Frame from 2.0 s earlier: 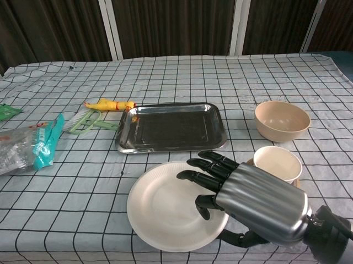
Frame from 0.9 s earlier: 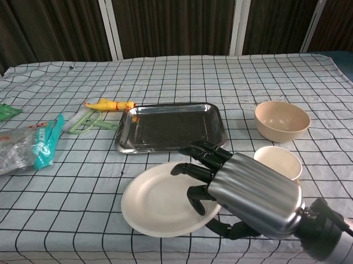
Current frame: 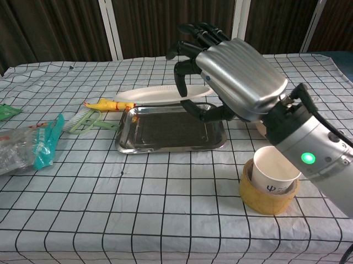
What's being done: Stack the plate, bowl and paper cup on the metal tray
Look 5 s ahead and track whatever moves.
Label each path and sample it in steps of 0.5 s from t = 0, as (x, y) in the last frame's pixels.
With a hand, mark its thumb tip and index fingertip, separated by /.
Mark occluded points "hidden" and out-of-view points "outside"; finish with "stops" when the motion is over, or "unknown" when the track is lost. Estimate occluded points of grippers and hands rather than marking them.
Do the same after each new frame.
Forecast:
white paper plate: (164, 95) (168, 100) (165, 113) (168, 124) (171, 129) (175, 132) (162, 128) (169, 126) stops
five-fingered robot hand: (182, 102)/(184, 95) (179, 104)/(180, 98) (175, 123)/(176, 118) (180, 140)/(167, 121) (189, 145)/(164, 113) (197, 147)/(164, 106) (190, 138)/(158, 96) (202, 128)/(163, 92) (210, 129)/(167, 87) (243, 122)/(196, 68) (307, 122)/(264, 67)

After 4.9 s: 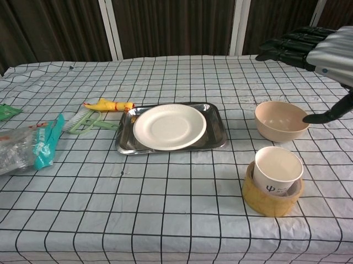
beige bowl: (282, 121) (282, 121) (284, 117) (275, 105) (242, 74) (181, 88) (167, 105) (169, 113) stops
five-fingered robot hand: (304, 119)/(256, 58) (322, 134)/(296, 103) (305, 132)/(292, 112) (288, 122)/(284, 108) (252, 93)/(249, 79) (191, 105)/(187, 94) (177, 122)/(172, 112) (180, 127)/(173, 116) (197, 121)/(182, 105) (255, 107)/(231, 84) (327, 161)/(294, 137)

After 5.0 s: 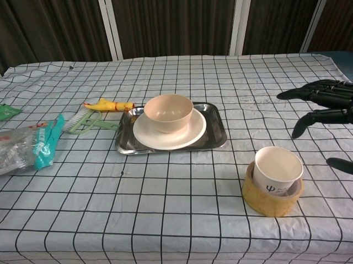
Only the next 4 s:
white paper cup: (276, 175) (276, 175) (277, 169) (267, 143) (226, 102) (182, 90) (172, 91) (169, 105) (167, 107)
yellow tape roll: (272, 189) (272, 189) (272, 188) (267, 184) (261, 180) stops
five-fingered robot hand: (327, 161)/(294, 137) (313, 184)/(288, 167) (305, 175)/(295, 164) (288, 150)/(287, 142) (242, 109)/(242, 102) (190, 95)/(190, 89) (175, 95)/(176, 90) (173, 109)/(173, 103) (176, 108)/(165, 93)

